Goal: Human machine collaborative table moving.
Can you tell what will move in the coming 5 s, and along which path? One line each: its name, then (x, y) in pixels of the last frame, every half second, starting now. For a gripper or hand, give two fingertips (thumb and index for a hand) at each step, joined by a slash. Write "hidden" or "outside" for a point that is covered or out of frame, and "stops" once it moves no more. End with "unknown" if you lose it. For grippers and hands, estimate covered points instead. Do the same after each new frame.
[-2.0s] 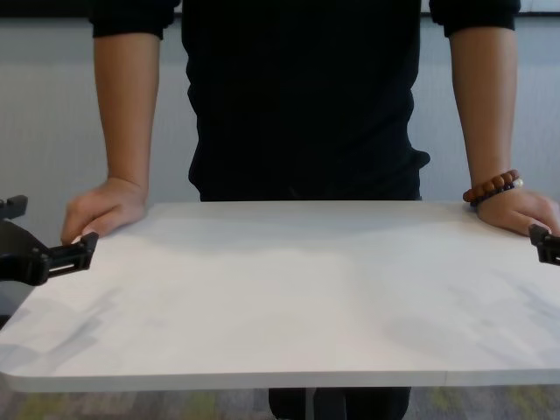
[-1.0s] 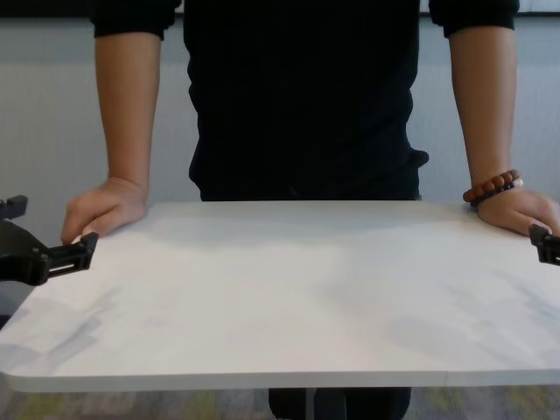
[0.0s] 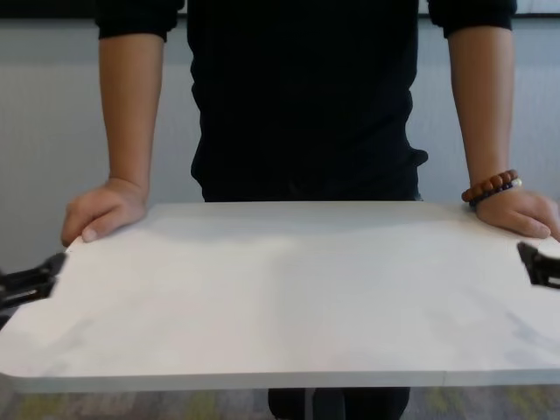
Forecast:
left gripper: (64, 254)/(58, 261) outside outside outside outside (41, 351)/(26, 418) (58, 345)/(46, 418) (81, 333)/(79, 418) (110, 328)/(121, 418) (135, 334)/(146, 418) (121, 320)/(136, 404)
right gripper: (519, 244)/(526, 249) (518, 330)/(523, 336) (528, 396)/(534, 405) outside outside outside outside outside outside outside outside

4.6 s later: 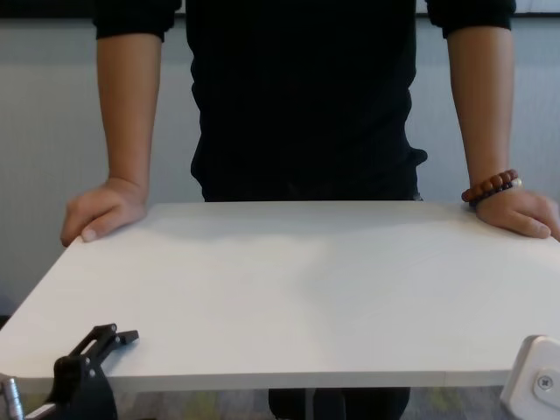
left gripper: (137, 334)/(149, 418) (119, 318)/(135, 402) (109, 317)/(123, 401) (106, 318)/(118, 400) (103, 313)/(115, 398) (101, 308)/(111, 396) (96, 302)/(108, 393) stops
right gripper: outside outside outside outside outside outside (557, 333)/(556, 418) (558, 328)/(553, 418) (554, 333)/(545, 418) (549, 338)/(537, 418) (550, 329)/(535, 416)
hand on the left: (87, 238)/(66, 244) (91, 234)/(71, 241) (95, 233)/(74, 239) (96, 232)/(76, 237) (95, 231)/(75, 237) (94, 230)/(75, 236) (93, 228)/(76, 234) (95, 226)/(78, 232) stops
hand on the right: (548, 234)/(558, 241) (553, 237)/(558, 243) (557, 239)/(558, 245) stops

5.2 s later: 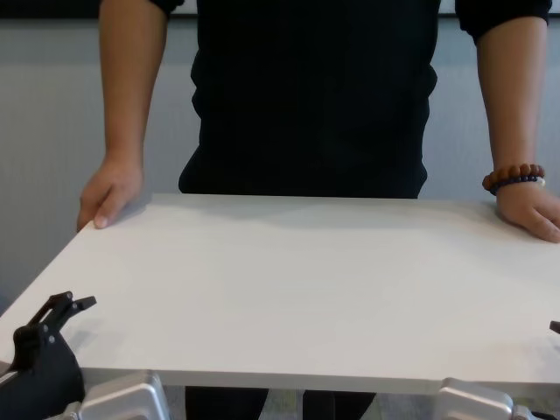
right gripper: (550, 325)/(534, 415) (543, 324)/(529, 410) (544, 325)/(529, 410) (545, 324)/(529, 410) (545, 324)/(529, 410) (545, 324)/(529, 410) (545, 321)/(529, 409) (547, 318)/(529, 407) (548, 316)/(529, 406) (547, 317)/(529, 405) (545, 321)/(530, 401)

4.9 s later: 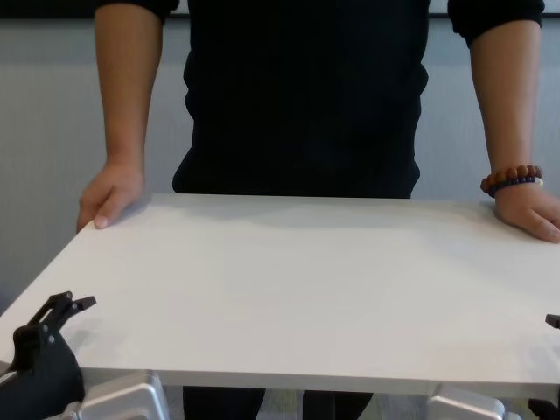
white table: (297, 293) (297, 293) (297, 293) (297, 293) (297, 293) (297, 293) (297, 293) (297, 293) (297, 292) (295, 283) (294, 269)
left gripper: (95, 300)/(108, 392) (100, 309)/(109, 372) (104, 322)/(108, 346) (105, 324)/(108, 344) (105, 324)/(108, 344) (105, 324)/(108, 344) (105, 324)/(108, 344) (104, 323)/(107, 344) (103, 323)/(106, 343) (91, 310)/(95, 330) (68, 293)/(73, 312)
right gripper: (546, 318)/(529, 403) (543, 330)/(534, 389) (541, 342)/(537, 365) (541, 342)/(537, 363) (541, 342)/(537, 363) (540, 342)/(537, 363) (540, 342)/(537, 363) (540, 342)/(538, 363) (541, 343)/(539, 364) (537, 330)/(535, 351) (531, 310)/(529, 331)
hand on the left: (100, 225)/(80, 230) (100, 225)/(80, 230) (101, 225)/(80, 230) (101, 225)/(80, 230) (100, 225)/(80, 230) (100, 225)/(80, 230) (100, 225)/(80, 230) (99, 224)/(79, 230) (99, 223)/(79, 229) (95, 218)/(77, 222) (89, 211)/(75, 214)
hand on the right: (558, 239)/(558, 242) (558, 239)/(558, 242) (558, 240)/(558, 243) (558, 240)/(558, 243) (558, 240)/(558, 243) (558, 239)/(558, 243) (558, 239)/(558, 242) (558, 239)/(558, 242) (558, 239)/(558, 242) (558, 232)/(558, 237) (552, 220)/(558, 228)

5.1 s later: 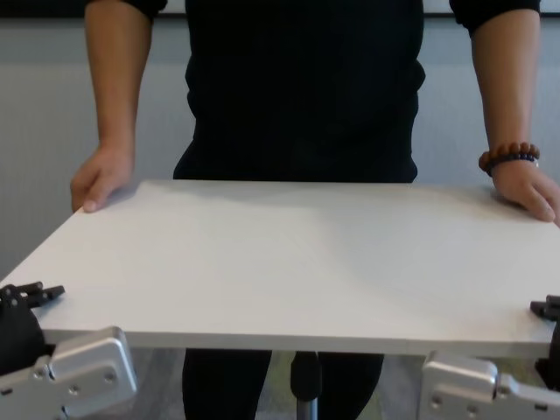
white table: (294, 266) (301, 251) (307, 243) (313, 236) (318, 230) stops
left gripper: (64, 290)/(68, 309) (62, 266)/(66, 284) (80, 255)/(84, 273) (102, 247)/(106, 265) (125, 240)/(129, 257) (131, 242)/(135, 259) (138, 245)/(141, 261) stops
right gripper: (530, 306)/(528, 326) (524, 279)/(523, 299) (511, 269)/(510, 288) (495, 264)/(494, 282) (479, 258)/(478, 276) (466, 257)/(465, 275) (453, 257)/(452, 274) stops
hand on the left: (88, 209)/(74, 212) (96, 197)/(83, 199) (109, 190)/(95, 193) (122, 185)/(109, 187) (136, 179)/(122, 182) (132, 181)/(118, 184) stops
hand on the right: (550, 218)/(558, 227) (545, 203)/(556, 211) (541, 197)/(551, 205) (537, 194)/(547, 202) (534, 191)/(543, 199) (523, 192)/(532, 200) (511, 193)/(521, 201) stops

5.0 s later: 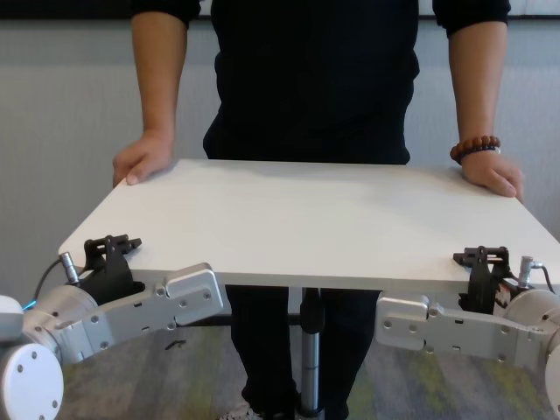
left gripper: (141, 242)/(143, 259) (140, 242)/(143, 259) (140, 241)/(143, 258) (139, 239)/(144, 261) (137, 232)/(147, 271) (133, 225)/(151, 281) stops
right gripper: (453, 257)/(452, 275) (454, 257)/(453, 275) (455, 257)/(454, 275) (455, 256)/(453, 280) (454, 252)/(450, 299) (453, 249)/(447, 312) (450, 248)/(434, 315) (423, 271)/(411, 347) (419, 286)/(412, 367) (419, 287)/(413, 367) (425, 294)/(417, 373)
hand on the left: (131, 182)/(115, 186) (132, 182)/(116, 186) (132, 181)/(116, 186) (133, 180)/(117, 185) (136, 177)/(118, 182) (141, 178)/(122, 183) (145, 180)/(127, 185) (146, 180)/(128, 186) (145, 180)/(126, 186) (143, 179)/(123, 186) (143, 173)/(124, 178)
hand on the right: (514, 194)/(522, 202) (511, 193)/(524, 201) (509, 192)/(526, 199) (459, 180)/(504, 189) (410, 169)/(474, 179) (390, 164)/(473, 178) (395, 167)/(480, 182) (396, 167)/(480, 182) (395, 167)/(479, 182) stops

